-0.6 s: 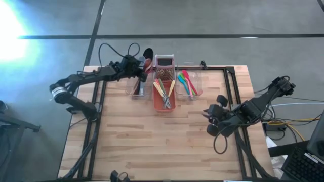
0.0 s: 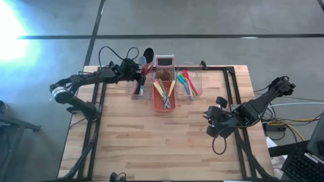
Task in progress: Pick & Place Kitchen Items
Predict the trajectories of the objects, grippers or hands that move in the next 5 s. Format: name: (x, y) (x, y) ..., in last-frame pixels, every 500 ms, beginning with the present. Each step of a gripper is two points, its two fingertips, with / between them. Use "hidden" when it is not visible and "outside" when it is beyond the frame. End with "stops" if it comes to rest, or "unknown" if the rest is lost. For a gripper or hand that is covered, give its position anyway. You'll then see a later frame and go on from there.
robot's left gripper: (140, 74)/(143, 75) (136, 68)/(140, 71) (133, 101)/(134, 109) (131, 105)/(132, 112) (130, 98)/(133, 104) (130, 100)/(132, 106) (126, 96)/(128, 102) stops
robot's right gripper: (203, 116)/(204, 114) (203, 115)/(204, 112) (196, 123)/(196, 123) (203, 122)/(203, 122) (199, 114)/(199, 114) (198, 109)/(198, 109) (202, 106)/(202, 106) (209, 88)/(209, 88) stops

